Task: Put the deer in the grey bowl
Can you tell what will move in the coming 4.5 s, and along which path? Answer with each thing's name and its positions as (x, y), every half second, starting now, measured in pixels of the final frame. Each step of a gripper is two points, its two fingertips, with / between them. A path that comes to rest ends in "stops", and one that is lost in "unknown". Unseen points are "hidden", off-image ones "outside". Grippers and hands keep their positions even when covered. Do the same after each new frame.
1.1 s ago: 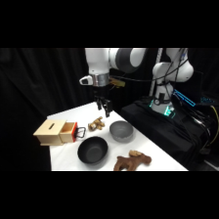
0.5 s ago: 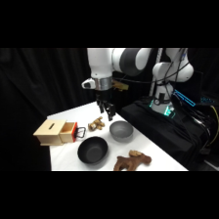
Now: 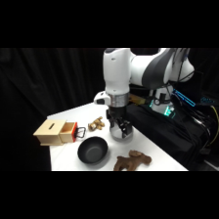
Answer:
brown plush deer: (132, 162) (132, 162) (132, 162) (130, 162) (129, 162) (127, 162) (124, 155) (122, 141) (121, 130) (120, 124)
gripper: (112, 127)/(124, 137) (118, 139)/(130, 150) (123, 147)/(135, 159) (130, 153)/(143, 166) (128, 156)/(137, 166) (129, 159)/(131, 162) (128, 154)/(129, 155) (124, 139)/(125, 140) (125, 124)/(126, 126) (124, 120)/(124, 121)

